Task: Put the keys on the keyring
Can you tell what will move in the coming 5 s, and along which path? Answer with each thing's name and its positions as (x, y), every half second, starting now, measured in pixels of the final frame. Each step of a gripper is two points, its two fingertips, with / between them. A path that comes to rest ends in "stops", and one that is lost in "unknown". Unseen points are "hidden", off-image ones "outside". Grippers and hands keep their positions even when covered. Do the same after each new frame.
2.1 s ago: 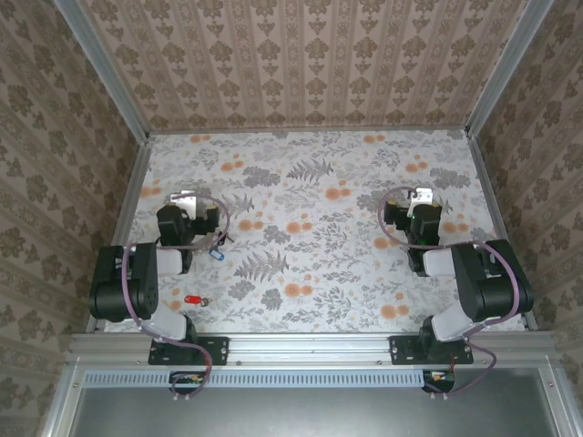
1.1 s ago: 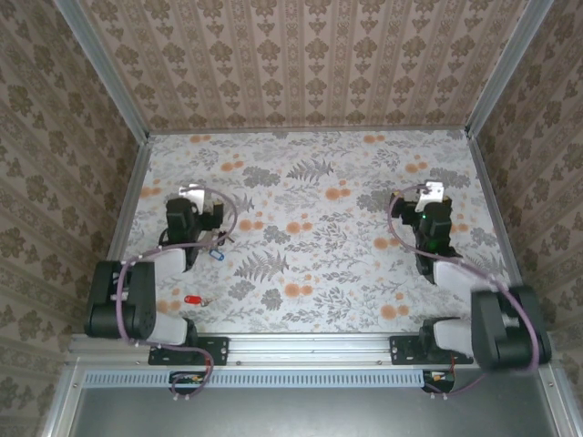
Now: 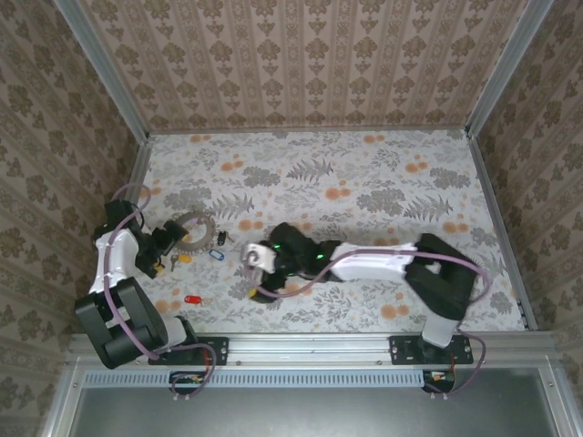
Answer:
key with red tag: (196, 300) (196, 300) hidden (254, 282) hidden hidden hidden hidden hidden (370, 272) (370, 272)
robot's left gripper: (164, 265)/(184, 239) (161, 267)/(174, 236) (161, 267)/(173, 236) (171, 272)/(185, 242) (172, 272)/(189, 245) (178, 273)/(197, 248) (178, 273)/(197, 247) (179, 272)/(199, 248) (188, 263)/(212, 243) (187, 238)/(213, 220) (206, 231)/(231, 216)
robot's right gripper: (250, 292)/(254, 259) (191, 303)/(190, 286) (206, 296)/(207, 286) (273, 266)/(275, 256) (254, 288)/(266, 283) (251, 281)/(265, 281) (258, 289)/(263, 288) (268, 281)/(268, 281) (358, 272)/(359, 272) (374, 259)/(386, 265) (371, 237)/(385, 241)

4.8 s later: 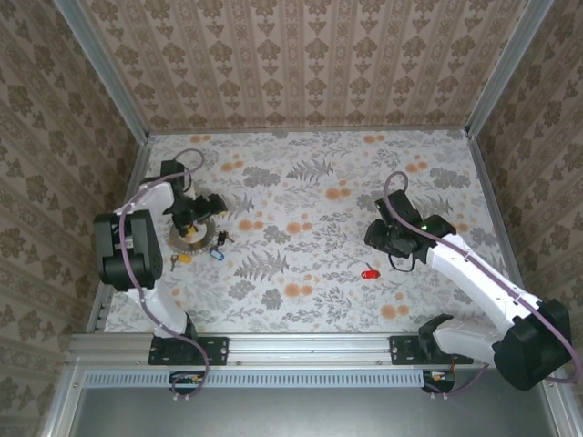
large metal keyring with keys: (192, 234) (211, 232) (293, 252) (319, 267) stops
robot's left gripper: (198, 229)/(222, 214) (228, 227)/(254, 218) (300, 259)/(326, 263) (263, 218)/(289, 215) (254, 211)/(276, 213) (260, 209)/(282, 216) (263, 210)/(286, 222) (262, 213)/(285, 225) stops
robot's right gripper: (372, 238)/(385, 243) (372, 236)/(385, 241) (385, 223)/(396, 231) (362, 224)/(370, 228) (352, 237)/(359, 242) (345, 258)/(349, 263) (343, 248)/(346, 254) (340, 252)/(343, 258) (342, 252)/(345, 259) stops

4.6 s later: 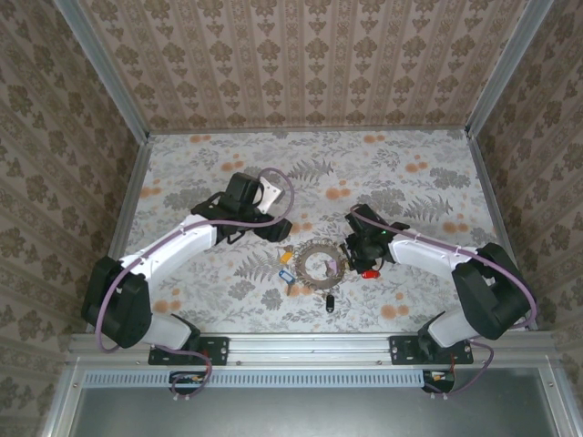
large metal keyring with keys: (319, 267) (318, 267) (317, 267) (318, 263) (319, 261) (319, 260) (313, 258) (314, 257) (315, 256) stops
robot's left gripper: (263, 212)/(286, 227) (264, 212)/(287, 227) (265, 213)/(288, 229) (266, 214)/(289, 230) (267, 214)/(290, 230) (284, 223)/(298, 246) (313, 229)/(317, 248) (323, 234)/(326, 248) (327, 235)/(330, 244) (332, 235)/(335, 241) (336, 239)/(337, 241)
robot's right gripper: (344, 254)/(348, 262) (341, 255)/(344, 263) (342, 256)/(343, 262) (343, 254)/(344, 257) (346, 251)/(346, 252) (344, 246)/(345, 246) (335, 240)/(335, 241) (337, 242)/(337, 242) stops

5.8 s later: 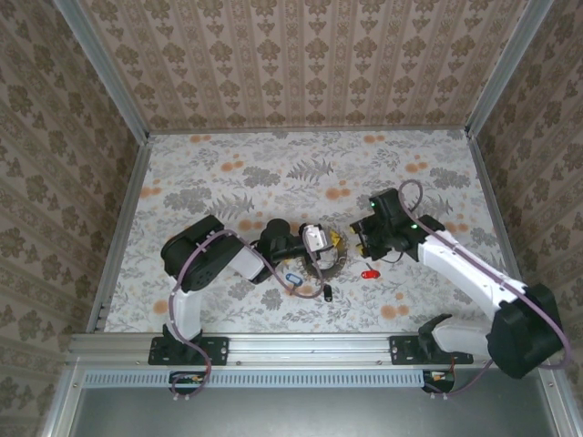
large metal keyring with keys: (322, 255) (326, 249) (339, 244) (335, 252) (331, 259) (329, 260) (328, 258) (327, 257) (325, 257) stops
robot's left gripper: (338, 238)/(338, 238) (335, 232)/(335, 232) (333, 235)/(333, 235) (332, 241)/(332, 241) (330, 249)/(330, 249) (330, 249)/(330, 249) (331, 248)/(331, 248) (329, 244)/(329, 249) (325, 240)/(325, 248) (322, 243)/(322, 251) (319, 241)/(319, 247)
robot's right gripper: (353, 232)/(358, 245) (353, 222)/(362, 220) (353, 240)/(356, 232) (349, 241)/(350, 228) (339, 247)/(340, 234) (340, 252)/(341, 241) (337, 250)/(338, 243) (334, 247)/(334, 246) (331, 246)/(331, 245) (324, 247)/(325, 247) (321, 245)/(321, 244)

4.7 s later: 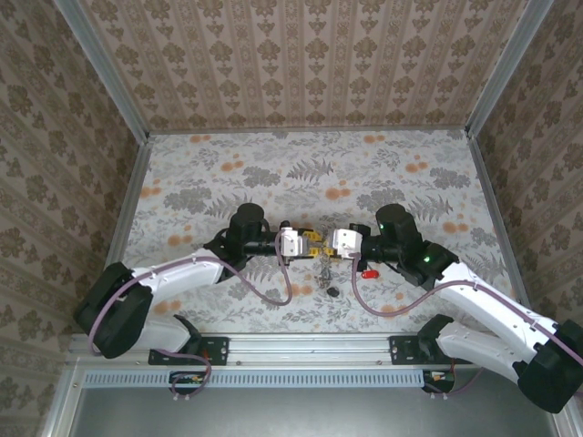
robot's right gripper: (324, 247)/(324, 247) (321, 245)/(321, 244) (322, 244)/(322, 243) (322, 244)/(322, 244) (323, 246)/(323, 245) (322, 244)/(323, 244) (323, 244)/(323, 244) (322, 243)/(322, 242) (321, 242)/(321, 242) (321, 243)/(321, 242) (332, 256)/(335, 241)

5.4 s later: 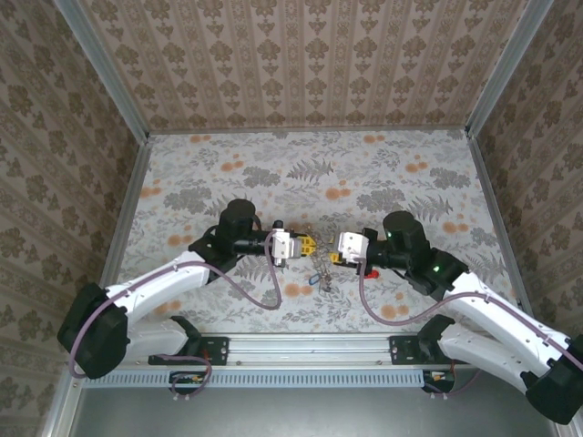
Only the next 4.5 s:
large metal keyring with keys: (319, 259) (315, 258) (315, 258) (315, 252) (314, 249) (316, 253) (318, 262) (318, 262) (316, 265) (312, 275)
robot's left gripper: (315, 247)/(315, 247) (315, 245)/(315, 245) (314, 243)/(314, 243) (313, 239)/(313, 239) (312, 233)/(312, 234) (314, 241)/(314, 241) (315, 248)/(315, 248) (315, 248)/(315, 249) (312, 249)/(312, 249) (309, 260)/(309, 260)
robot's right gripper: (329, 253)/(331, 243) (325, 255)/(326, 251) (326, 257)/(329, 239) (319, 260)/(320, 249) (325, 263)/(326, 249) (324, 249)/(327, 236) (321, 247)/(325, 231) (317, 245)/(320, 230) (314, 243)/(314, 233) (319, 251)/(317, 234)

